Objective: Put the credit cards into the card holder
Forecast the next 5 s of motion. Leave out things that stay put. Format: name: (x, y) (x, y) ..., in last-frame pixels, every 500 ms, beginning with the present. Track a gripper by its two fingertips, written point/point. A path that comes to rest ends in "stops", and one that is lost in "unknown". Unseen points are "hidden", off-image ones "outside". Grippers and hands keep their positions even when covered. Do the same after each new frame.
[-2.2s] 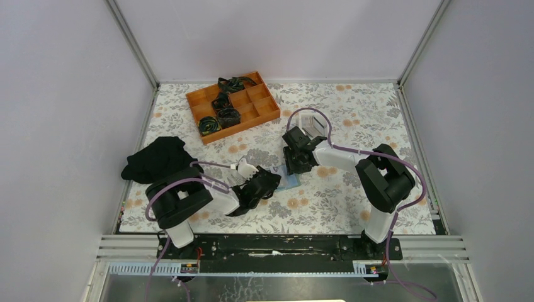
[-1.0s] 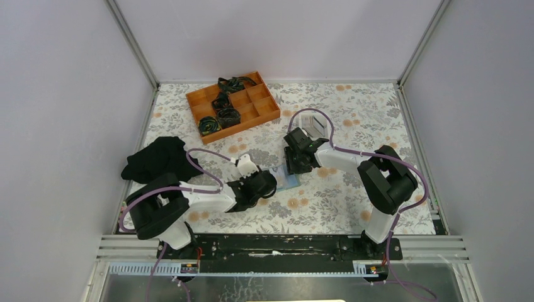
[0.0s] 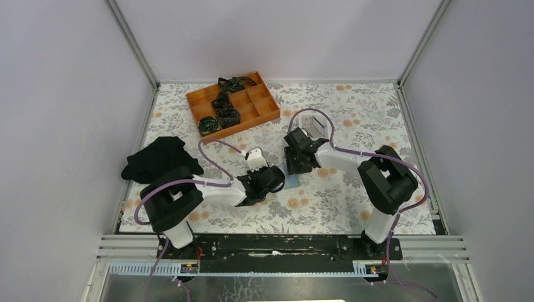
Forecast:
robot's right gripper: (290, 173)/(299, 172) (295, 172)/(302, 171) (301, 172)/(303, 171) (301, 172)/(303, 172) (300, 172)/(302, 172) (297, 173)/(299, 173) (295, 173)/(297, 173) stops

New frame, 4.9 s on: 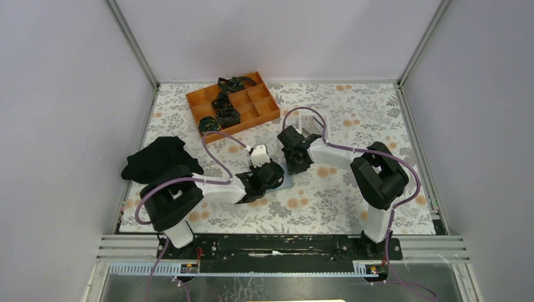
robot's left gripper: (270, 175)/(274, 174) (272, 173)/(276, 172) (273, 172)/(274, 172) (265, 165)/(271, 164) (245, 176)/(251, 174) (241, 183)/(247, 181) (241, 179)/(247, 177) (241, 177)/(247, 174) (236, 170)/(242, 167) stops
robot's right gripper: (292, 173)/(295, 172) (292, 173)/(295, 172) (292, 173)/(295, 172) (285, 168)/(292, 167) (278, 151)/(287, 150) (296, 120)/(307, 120) (303, 119)/(314, 119) (308, 117)/(319, 118) (306, 121)/(316, 123) (309, 121)/(312, 122) (309, 121)/(312, 122)

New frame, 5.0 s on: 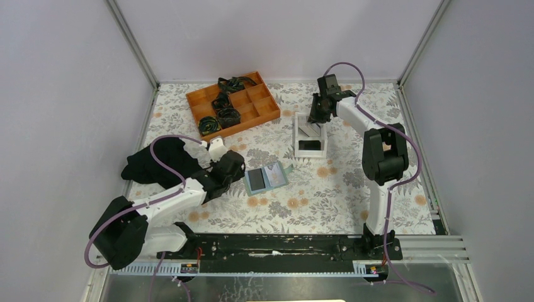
silver credit card: (314, 127) (314, 127) (314, 127) (314, 127) (312, 127) (311, 127) (312, 126) (314, 124) (317, 122) (312, 124) (292, 156)
robot's left gripper: (234, 170)/(240, 167) (234, 170)/(240, 168) (234, 171)/(240, 168) (234, 171)/(240, 169) (233, 172)/(239, 169) (233, 173)/(239, 170) (233, 173)/(239, 170) (234, 173)/(240, 171) (240, 174)/(247, 171) (243, 171)/(252, 169) (250, 168)/(263, 169)
robot's right gripper: (309, 121)/(312, 122) (310, 121)/(312, 122) (310, 119)/(312, 120) (306, 119)/(316, 121) (306, 123)/(311, 124) (306, 123)/(309, 123) (306, 119)/(308, 120) (313, 120)/(313, 120) (320, 117)/(320, 117) (320, 118)/(320, 118) (300, 152)/(300, 152)

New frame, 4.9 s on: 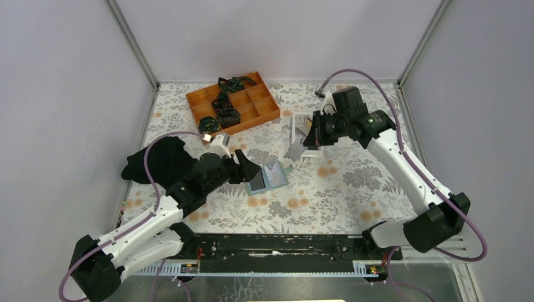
silver credit card: (296, 149) (278, 181) (276, 186) (274, 188) (272, 192) (260, 182) (240, 185) (234, 187) stops
robot's left gripper: (248, 168)/(261, 167) (258, 173)/(269, 176) (266, 180)/(273, 184) (272, 185)/(273, 186) (274, 187)/(274, 187) (259, 177)/(259, 177) (235, 178)/(235, 178) (232, 183)/(232, 183) stops
robot's right gripper: (304, 144)/(304, 144) (288, 175)/(288, 175) (283, 181)/(283, 181) (281, 182)/(281, 182) (283, 180)/(283, 180) (278, 166)/(285, 165) (262, 176)/(273, 171) (258, 180)/(271, 173) (246, 177)/(260, 170) stops

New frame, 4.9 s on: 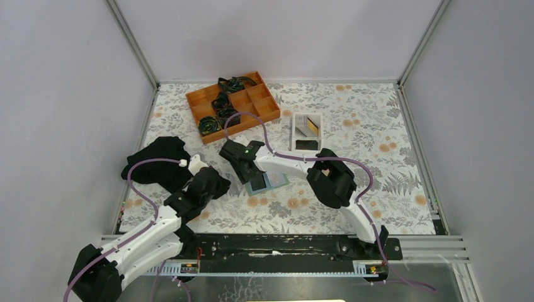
light blue card holder: (267, 178) (274, 177) (280, 175) (285, 173) (288, 172) (289, 172) (292, 171) stops
white credit card: (275, 174) (282, 174) (288, 172) (293, 171) (297, 170) (298, 170) (302, 169) stops
silver credit card: (232, 186) (231, 185) (232, 185) (232, 183) (232, 181) (232, 181) (233, 179) (237, 179) (241, 178) (253, 175) (260, 174)
robot's left gripper: (229, 181)/(229, 181) (229, 182)/(229, 182) (230, 181)/(230, 181) (231, 180)/(231, 180) (231, 179)/(231, 179) (232, 178)/(232, 178) (233, 178)/(233, 178) (235, 177)/(235, 177) (240, 176)/(240, 176) (252, 171)/(252, 171) (261, 169)/(261, 169)
robot's right gripper: (249, 179)/(262, 171) (256, 176)/(267, 169) (262, 174)/(272, 166) (267, 173)/(277, 165) (273, 168)/(283, 160) (277, 164)/(288, 156) (286, 161)/(296, 154) (291, 157)/(302, 150) (297, 161)/(309, 155) (309, 164)/(314, 162) (314, 163)/(317, 162)

